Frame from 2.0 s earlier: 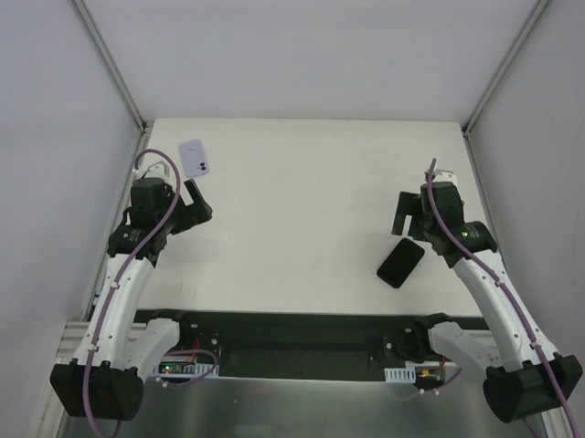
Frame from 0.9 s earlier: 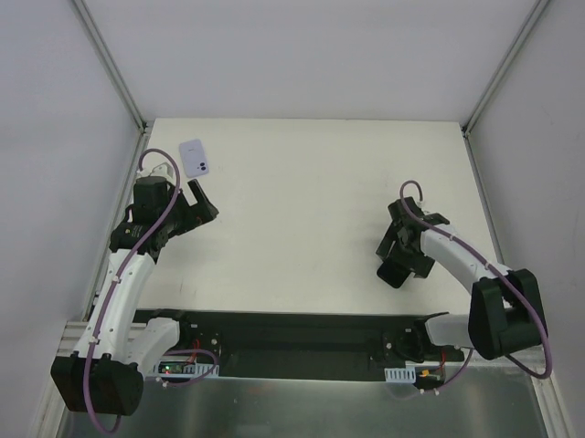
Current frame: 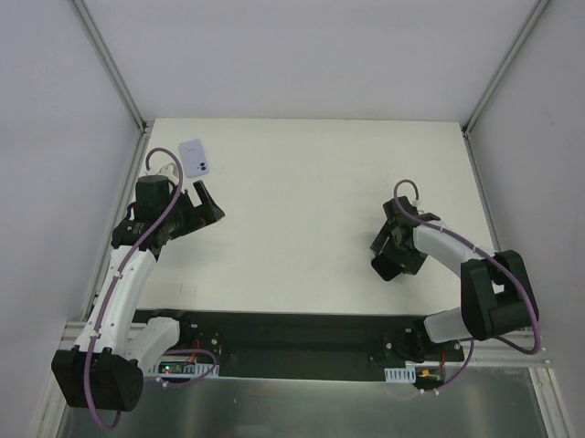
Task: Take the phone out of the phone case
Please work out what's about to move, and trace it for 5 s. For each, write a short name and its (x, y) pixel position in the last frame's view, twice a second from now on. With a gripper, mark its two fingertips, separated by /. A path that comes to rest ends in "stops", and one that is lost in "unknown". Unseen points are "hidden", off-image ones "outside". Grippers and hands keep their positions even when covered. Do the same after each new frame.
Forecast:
black phone case: (394, 255) (394, 258) (342, 254) (313, 257) (310, 257) (313, 254) (313, 231) (312, 230) (312, 229) stops
teal phone with black screen: (394, 255) (394, 258) (342, 254) (313, 257) (310, 257) (313, 254) (313, 231) (312, 230) (312, 229) stops
robot's left gripper: (196, 224)/(224, 212) (198, 229)/(226, 217) (246, 241)/(273, 230) (276, 246)/(294, 229) (297, 259)/(309, 243) (307, 251)/(308, 249) (308, 223)/(309, 221) stops
robot's right gripper: (379, 255)/(404, 270) (380, 258)/(402, 271) (329, 261)/(353, 263) (301, 268)/(324, 265) (298, 268)/(320, 265) (299, 265)/(324, 263) (333, 231)/(362, 235) (335, 247)/(364, 252) (333, 251)/(362, 255) stops

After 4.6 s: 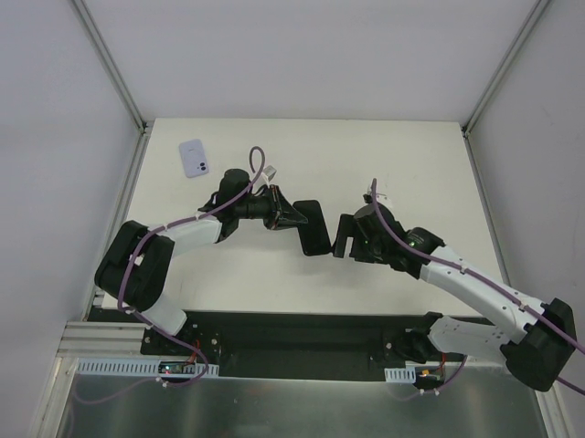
black phone case: (312, 227) (311, 224) (312, 220) (314, 218) (313, 217) (311, 217) (310, 212) (309, 205) (305, 196) (304, 196) (311, 191)
teal phone with black screen: (312, 227) (311, 224) (312, 220) (314, 218) (313, 217) (311, 217) (310, 212) (309, 205) (305, 196) (304, 196) (310, 191)
robot's left gripper: (307, 221)/(308, 220) (304, 221)/(305, 219) (306, 213)/(307, 212) (307, 213)/(308, 211) (308, 212)/(308, 211) (306, 209)/(307, 208) (308, 204)/(308, 203) (308, 197)/(308, 195) (305, 183)/(305, 181) stops
robot's right gripper: (334, 249)/(363, 253) (329, 249)/(358, 253) (326, 252)/(353, 257) (340, 235)/(364, 244) (337, 233)/(358, 242) (329, 233)/(349, 242) (323, 233)/(340, 242) (316, 225)/(331, 237) (304, 208)/(309, 218) (307, 207)/(312, 215) (304, 199)/(304, 199)

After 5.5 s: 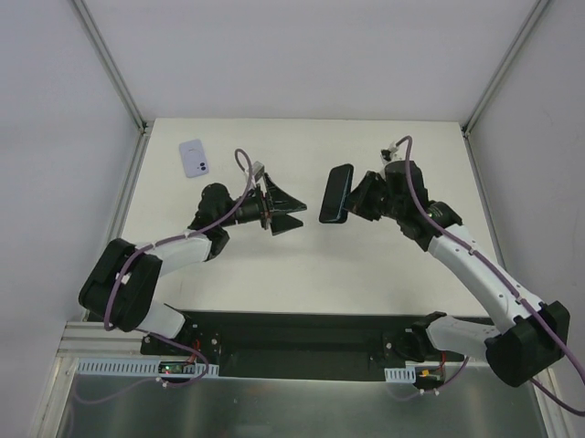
black phone case: (336, 193) (355, 238) (355, 249) (354, 249) (353, 248) (352, 246) (349, 244) (342, 244) (342, 245) (342, 245) (347, 246)
teal phone with black screen: (335, 193) (354, 238) (354, 249) (353, 249) (351, 248) (350, 246) (347, 244) (340, 244) (338, 245) (336, 245) (332, 241)
robot's left gripper: (302, 221)/(304, 205) (277, 218)/(286, 206) (276, 226)/(286, 213) (276, 227)/(286, 215) (277, 227)/(287, 214) (300, 260)/(313, 247) (308, 271)/(322, 259) (305, 255)/(325, 254) (313, 259)/(331, 263) (319, 256)/(333, 262) (329, 258)/(331, 259)
robot's right gripper: (339, 203)/(340, 204) (357, 247)/(359, 247) (358, 256)/(361, 256) (356, 256)/(360, 256) (355, 261)/(359, 261) (353, 261)/(355, 262) (347, 259)/(349, 259) (338, 260)/(340, 260) stops

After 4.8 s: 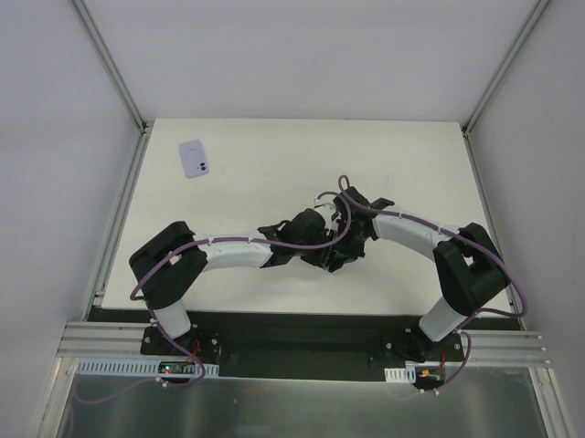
black phone case: (342, 245) (356, 247) (373, 247) (402, 237) (407, 239) (406, 243) (400, 259) (398, 265) stops
teal phone with black screen: (335, 245) (328, 235) (319, 225) (297, 206) (270, 173) (253, 178) (254, 178) stops
robot's left gripper: (325, 256)/(333, 260) (322, 257)/(323, 257) (306, 239)/(307, 240) (296, 221)/(297, 222) (265, 188)/(266, 189) (245, 199)/(246, 200) (251, 191)/(252, 192) (253, 187)/(256, 189) (240, 182)/(265, 192) (195, 181)/(222, 172) (193, 179)/(219, 170)
robot's right gripper: (335, 263)/(337, 263) (341, 267)/(344, 268) (374, 259)/(376, 259) (398, 244)/(400, 245) (397, 253)/(399, 254) (397, 259)/(399, 260) (389, 257)/(416, 272) (402, 253)/(431, 270) (404, 256)/(434, 273) (400, 257)/(429, 274) (392, 252)/(421, 267)

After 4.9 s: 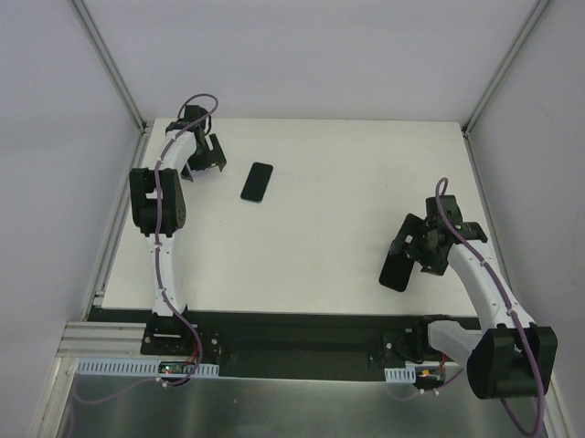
phone in lavender case: (193, 158) (193, 158) (193, 158) (189, 172) (224, 192) (268, 227) (275, 232) (275, 233) (274, 233) (276, 234) (299, 230)
robot's left gripper: (193, 179)/(220, 169) (181, 180)/(207, 171) (183, 171)/(207, 164) (188, 181)/(205, 175) (219, 206)/(238, 199) (254, 233)/(271, 231) (260, 238)/(275, 236) (261, 234)/(276, 233) (261, 239)/(275, 238) (268, 233)/(274, 232) (257, 216)/(270, 215)
robot's right gripper: (393, 253)/(421, 268) (388, 250)/(417, 264) (386, 246)/(415, 260) (384, 243)/(412, 257) (377, 234)/(404, 249) (345, 225)/(365, 243) (307, 222)/(332, 219) (313, 246)/(326, 218) (293, 239)/(295, 211) (293, 242)/(293, 241) (312, 240)/(313, 238)

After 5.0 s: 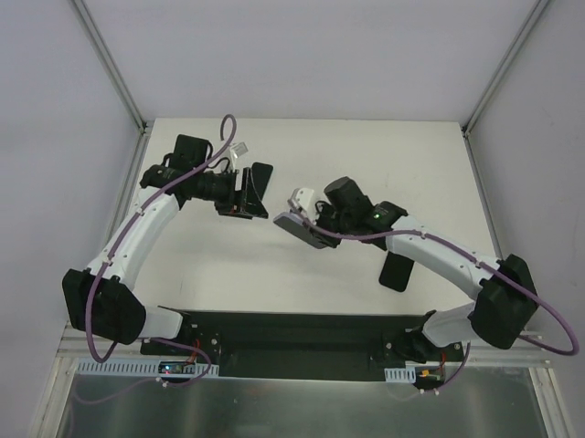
phone in lavender case: (301, 230) (306, 198) (296, 190) (289, 202) (287, 204) (287, 199) (286, 200) (285, 201) (284, 199) (281, 197) (282, 203)
robot's left gripper: (255, 215)/(269, 213) (260, 214)/(273, 208) (275, 208)/(278, 198) (287, 193)/(285, 186) (289, 192)/(288, 190) (288, 187)/(288, 186) (287, 188)/(287, 187) (287, 189)/(287, 188) (285, 188)/(286, 187) (283, 185)/(283, 184) (284, 190)/(284, 189)
robot's right gripper: (313, 238)/(314, 236) (308, 213)/(309, 213) (296, 202)/(297, 203) (288, 216)/(288, 216) (288, 217)/(296, 226) (310, 219)/(331, 222) (307, 230)/(330, 232) (307, 226)/(331, 228) (306, 224)/(330, 227) (302, 224)/(327, 226) (310, 226)/(334, 230)

